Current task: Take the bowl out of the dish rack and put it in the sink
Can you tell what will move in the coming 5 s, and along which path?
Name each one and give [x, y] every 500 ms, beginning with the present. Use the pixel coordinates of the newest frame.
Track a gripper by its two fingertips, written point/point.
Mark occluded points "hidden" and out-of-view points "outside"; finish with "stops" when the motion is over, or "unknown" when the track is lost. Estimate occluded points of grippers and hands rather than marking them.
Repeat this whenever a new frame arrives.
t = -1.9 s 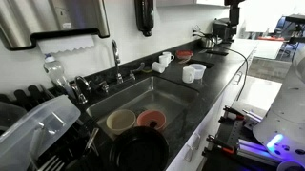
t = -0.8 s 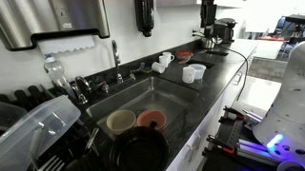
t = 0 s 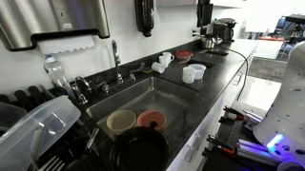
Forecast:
gripper: [198, 26]/[202, 33] [187, 29]/[191, 37] [167, 33]/[169, 42] [168, 33]/[169, 42] [155, 39]/[154, 51] [133, 47]/[127, 59] [133, 47]/[127, 59] [121, 52]/[110, 66] [107, 59]/[83, 70] [107, 58]/[83, 70] [99, 65]/[69, 75]

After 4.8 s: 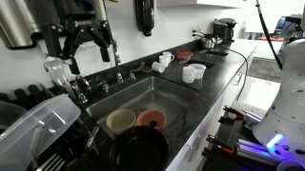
clear plastic rectangular bowl: [32, 134] [32, 134] [32, 134] [32, 134] [32, 134] [32, 134] [32, 134] [28, 129] [23, 125] [22, 113] [30, 92]
gripper: [104, 61]/[78, 73] [90, 70]/[53, 76] [76, 85]/[30, 94] [77, 86]/[31, 94] [79, 94]/[34, 104] [78, 100]/[29, 110] [81, 103]/[45, 113] [71, 108]/[59, 111] [64, 109]/[60, 110] [62, 99]/[58, 100] [71, 73]/[68, 73]

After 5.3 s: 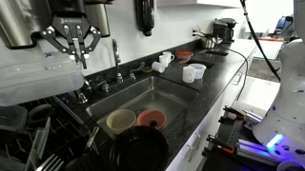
clear plastic rectangular bowl: [38, 83] [72, 81] [91, 79] [94, 77] [112, 74] [137, 74] [151, 77] [162, 80] [164, 83] [166, 87] [169, 92]
gripper: [84, 68]/[81, 69] [115, 68]/[112, 69] [128, 67]/[125, 68] [128, 68]/[125, 68] [137, 65]/[135, 65] [164, 72]/[162, 72] [179, 76]/[177, 76] [178, 76]/[177, 76] [175, 77]/[174, 77] [174, 86]/[173, 86] [178, 94]/[177, 93]

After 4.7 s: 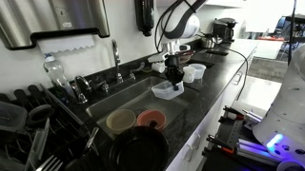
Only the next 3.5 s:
clear plastic rectangular bowl: [168, 90] [169, 94] [171, 99] [169, 105] stops
gripper: [176, 90]/[175, 90] [179, 95]/[178, 95] [179, 99]/[178, 99] [177, 106]/[176, 106] [176, 106]/[175, 106] [180, 108]/[173, 106] [177, 100]/[167, 97] [178, 95]/[168, 93]

